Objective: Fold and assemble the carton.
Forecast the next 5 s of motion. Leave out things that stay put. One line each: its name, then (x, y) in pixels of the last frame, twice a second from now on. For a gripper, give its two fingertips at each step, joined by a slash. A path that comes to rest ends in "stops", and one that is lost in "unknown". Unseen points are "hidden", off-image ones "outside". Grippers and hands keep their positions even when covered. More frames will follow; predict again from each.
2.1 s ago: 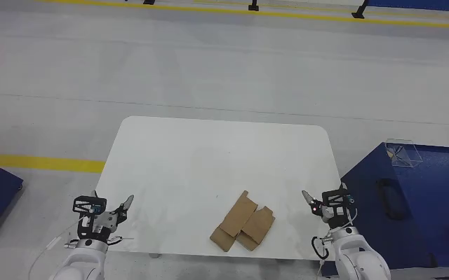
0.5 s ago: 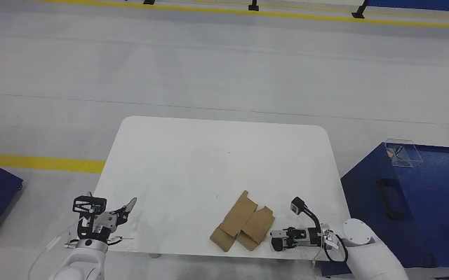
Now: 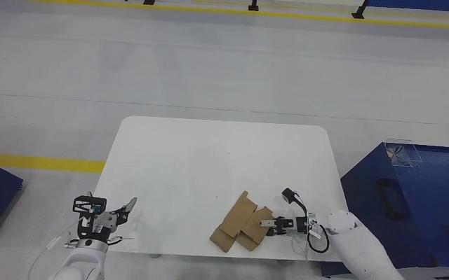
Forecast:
brown cardboard carton: (243, 223) (238, 219) (233, 208) (227, 196) (239, 191) (252, 186) (264, 181) (263, 132) (262, 83) (240, 110) (212, 157)
robot's right gripper: (261, 223)/(266, 230) (253, 219)/(253, 219) (243, 188)/(243, 188) (248, 192)/(248, 192) (248, 192)/(248, 192) (248, 192)/(248, 192) (300, 170)/(298, 170) (342, 82)/(342, 83) (264, 101)/(264, 102) (293, 111)/(292, 112) (229, 160)/(229, 160)

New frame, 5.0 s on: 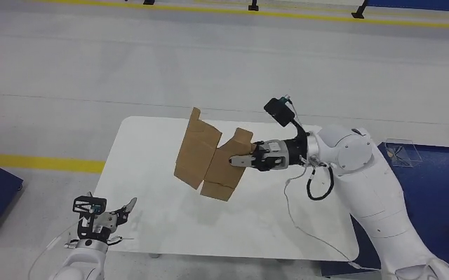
brown cardboard carton: (212, 157) (222, 140) (233, 122) (227, 128) (218, 139) (208, 151) (200, 204) (201, 209) (259, 167) (302, 114) (248, 123)
robot's right gripper: (229, 160)/(229, 160) (227, 171)/(227, 170) (247, 133)/(247, 132) (260, 132)/(260, 131) (240, 149)/(240, 149) (235, 162)/(236, 161) (225, 236)/(224, 235) (231, 208)/(230, 208) (260, 203)/(259, 203) (298, 112)/(298, 113) (267, 120)/(267, 121)

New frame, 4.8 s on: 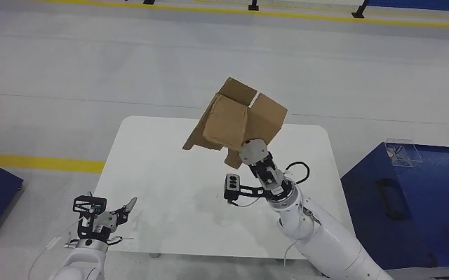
brown cardboard carton: (239, 122) (262, 124) (246, 148) (229, 173) (212, 197) (204, 208) (196, 218) (197, 219) (198, 221) (198, 222) (195, 222)
robot's left gripper: (91, 194)/(137, 199) (91, 194)/(137, 199) (91, 194)/(137, 199) (91, 194)/(137, 199) (124, 202)/(149, 193) (173, 222)/(172, 201) (183, 218)/(183, 214) (173, 212)/(169, 199) (177, 219)/(171, 204) (181, 216)/(181, 216) (180, 218)/(180, 218)
robot's right gripper: (247, 140)/(247, 140) (284, 125)/(283, 125) (232, 181)/(232, 181) (228, 186)/(228, 186) (226, 193)/(225, 193) (211, 209)/(211, 209) (206, 211)/(206, 211) (212, 206)/(212, 206) (214, 209)/(214, 209) (212, 211)/(212, 211) (217, 206)/(211, 214)

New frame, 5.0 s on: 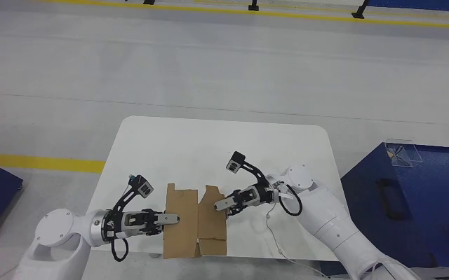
brown cardboard carton: (195, 222) (194, 189) (188, 162) (206, 170) (209, 172) (221, 179) (232, 186) (230, 191) (223, 212) (220, 230) (225, 227)
robot's left gripper: (180, 218)/(180, 218) (179, 195)/(179, 195) (171, 166)/(171, 166) (190, 172)/(190, 172) (194, 174)/(194, 174) (186, 168)/(158, 161) (169, 172)/(126, 163) (179, 182)/(137, 171) (179, 179)/(149, 176) (210, 202)/(196, 201) (217, 208)/(207, 204)
robot's right gripper: (217, 206)/(211, 214) (225, 199)/(214, 203) (231, 203)/(215, 185) (227, 217)/(219, 178) (214, 196)/(213, 190) (221, 186)/(221, 185) (234, 195)/(234, 195) (236, 196)/(236, 196) (231, 221)/(231, 221) (233, 239)/(233, 239) (235, 230)/(235, 229)

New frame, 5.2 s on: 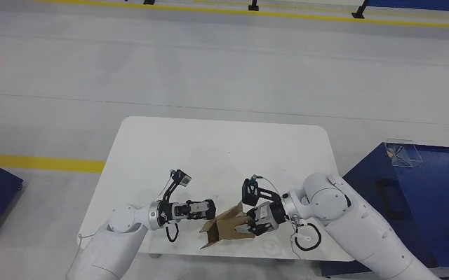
brown cardboard carton: (227, 226) (226, 220) (225, 214) (223, 212) (219, 215) (211, 221) (208, 217) (206, 188) stops
robot's left gripper: (217, 208)/(207, 204) (200, 196)/(192, 198) (188, 203)/(199, 213) (189, 205)/(209, 213) (197, 206)/(217, 213) (212, 210)/(212, 210) (211, 208)/(211, 208) (219, 203)/(219, 202) (219, 200)/(219, 199) stops
robot's right gripper: (235, 230)/(235, 229) (238, 218)/(238, 217) (241, 212)/(241, 212) (236, 216)/(236, 216) (232, 220)/(232, 220) (230, 221)/(230, 217) (235, 221)/(239, 194) (245, 184)/(252, 162) (240, 188)/(254, 168) (226, 206)/(242, 186) (228, 198)/(242, 179)

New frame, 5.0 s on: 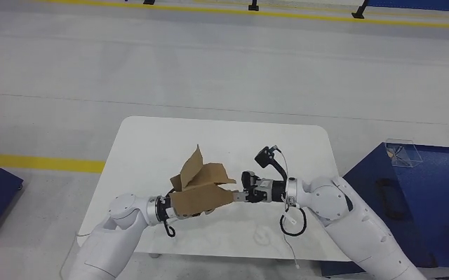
brown cardboard carton: (202, 188) (203, 187) (207, 197) (211, 206) (210, 196) (214, 200) (215, 203) (214, 202) (211, 197) (210, 193) (210, 192)
robot's left gripper: (218, 198)/(218, 198) (219, 197)/(219, 196) (222, 207)/(222, 207) (225, 219)/(225, 219) (225, 210)/(225, 209) (228, 214)/(228, 213) (230, 215)/(230, 214) (231, 214)/(231, 214) (223, 199)/(223, 198) (227, 200)/(227, 200) (228, 199)/(228, 199)
robot's right gripper: (228, 198)/(242, 179) (226, 202)/(240, 180) (231, 192)/(247, 174) (229, 191)/(244, 174) (247, 184)/(255, 165) (239, 192)/(250, 171) (228, 199)/(240, 178) (227, 200)/(239, 179) (249, 197)/(258, 176) (231, 208)/(246, 183) (235, 199)/(250, 177)

